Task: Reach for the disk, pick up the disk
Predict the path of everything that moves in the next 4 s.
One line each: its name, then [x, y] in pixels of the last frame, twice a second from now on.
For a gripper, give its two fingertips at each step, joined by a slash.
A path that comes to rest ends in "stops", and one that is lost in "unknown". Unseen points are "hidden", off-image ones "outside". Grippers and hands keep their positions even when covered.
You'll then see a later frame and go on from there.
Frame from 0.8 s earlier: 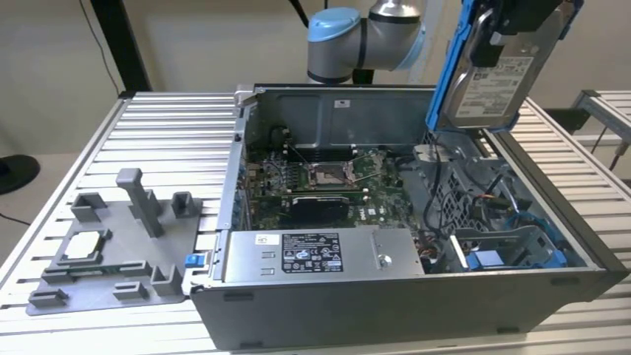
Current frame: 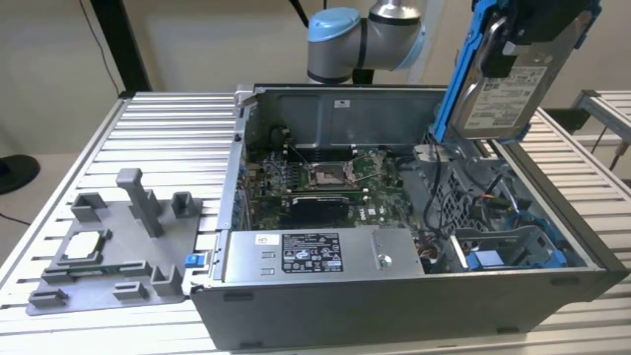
hard disk in blue caddy: [513, 69] [519, 75] [526, 81] [532, 88] [540, 95] [550, 103] [561, 112] [572, 120] [583, 127]
gripper: [495, 71]/[495, 71] [501, 77]/[501, 77] [508, 84]/[508, 84] [515, 90]/[515, 90] [523, 97]/[523, 97] [532, 105]/[532, 105] [543, 114]/[543, 114] [554, 122]/[554, 122] [566, 129]/[566, 129]

